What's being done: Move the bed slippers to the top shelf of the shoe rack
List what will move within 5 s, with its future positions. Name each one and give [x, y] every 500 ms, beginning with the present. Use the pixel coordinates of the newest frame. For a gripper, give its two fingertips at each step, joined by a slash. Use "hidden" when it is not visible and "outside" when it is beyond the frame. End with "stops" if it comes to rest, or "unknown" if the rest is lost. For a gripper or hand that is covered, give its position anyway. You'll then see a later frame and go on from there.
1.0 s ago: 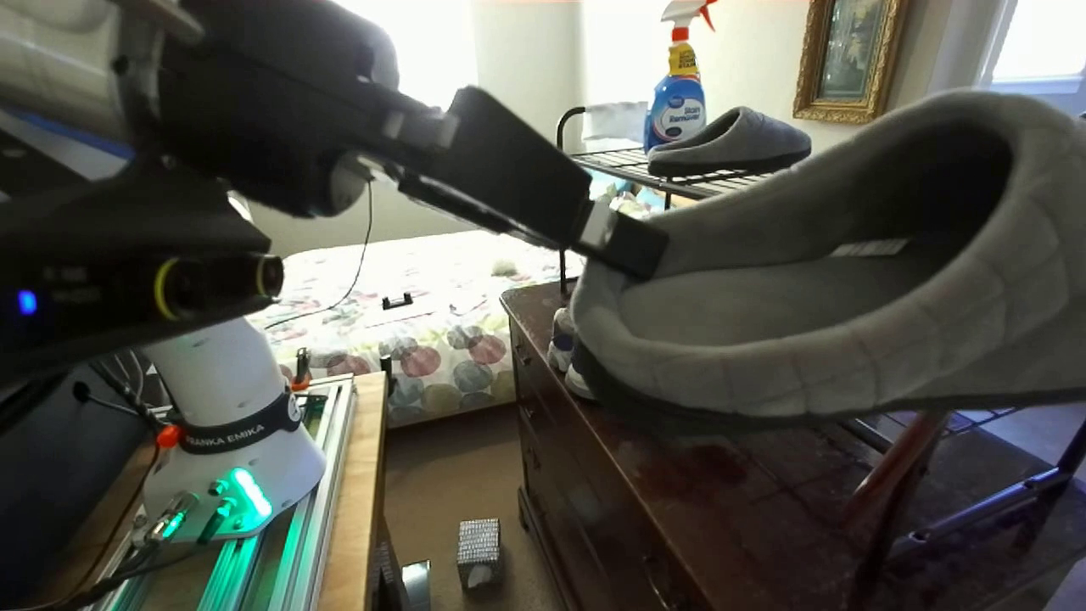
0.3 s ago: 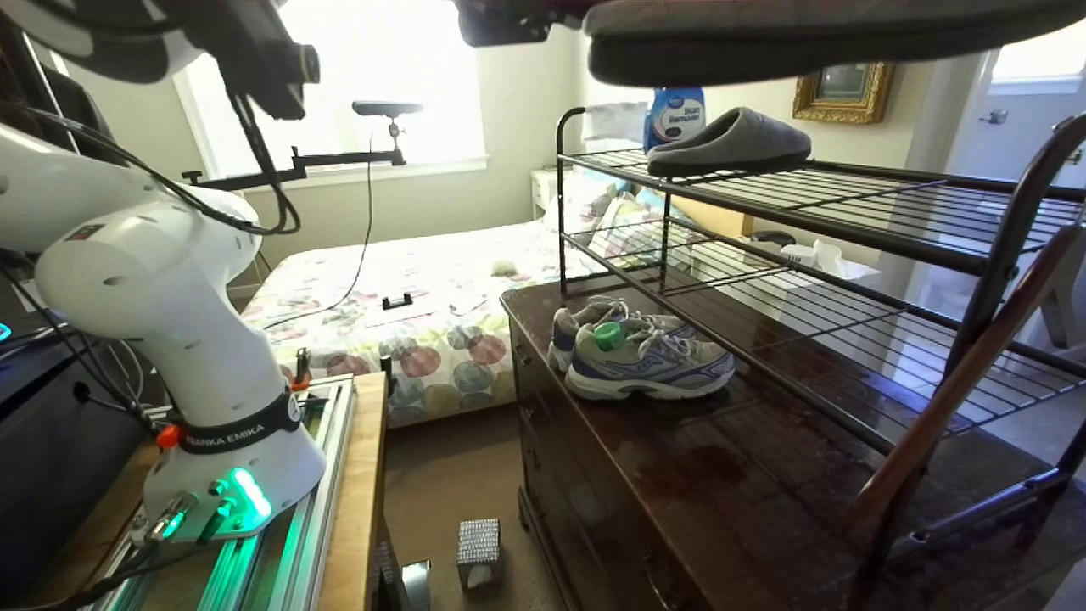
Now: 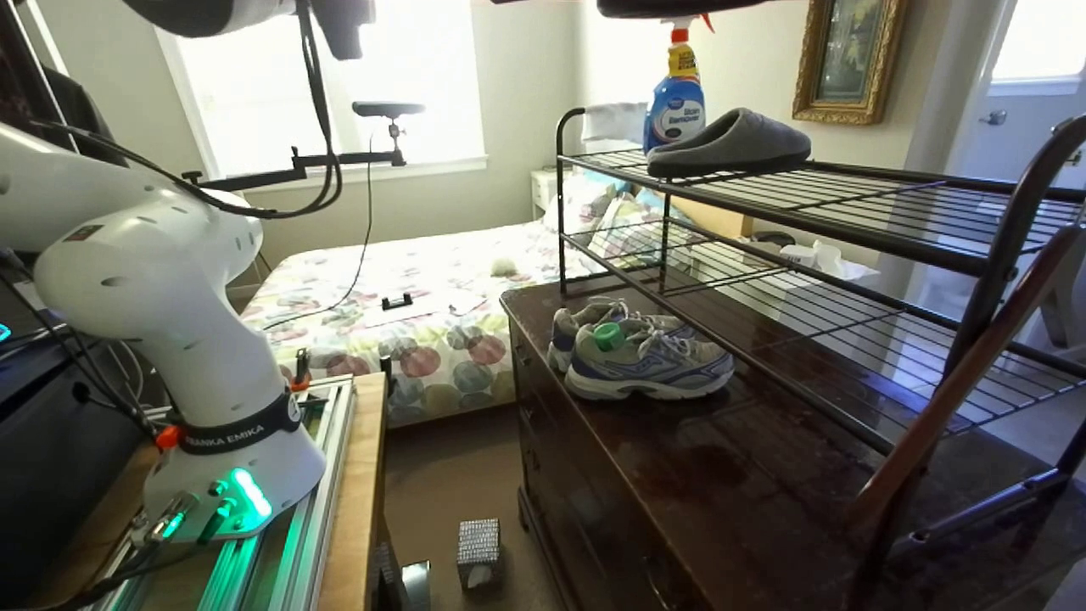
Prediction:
gray slipper: [747, 0] [739, 2] [755, 27] [737, 53] [736, 50] [755, 63] [757, 83] [777, 68] [781, 98] [785, 124] [789, 149]
gripper: outside [630, 1]/[628, 4] [636, 36]/[634, 39] [636, 58]/[634, 60] [646, 57]/[644, 59] [685, 58]/[682, 60] [688, 79]/[686, 81] [710, 59]/[708, 61] [713, 83]/[711, 85] [730, 95]/[727, 97] [737, 122]/[727, 128]

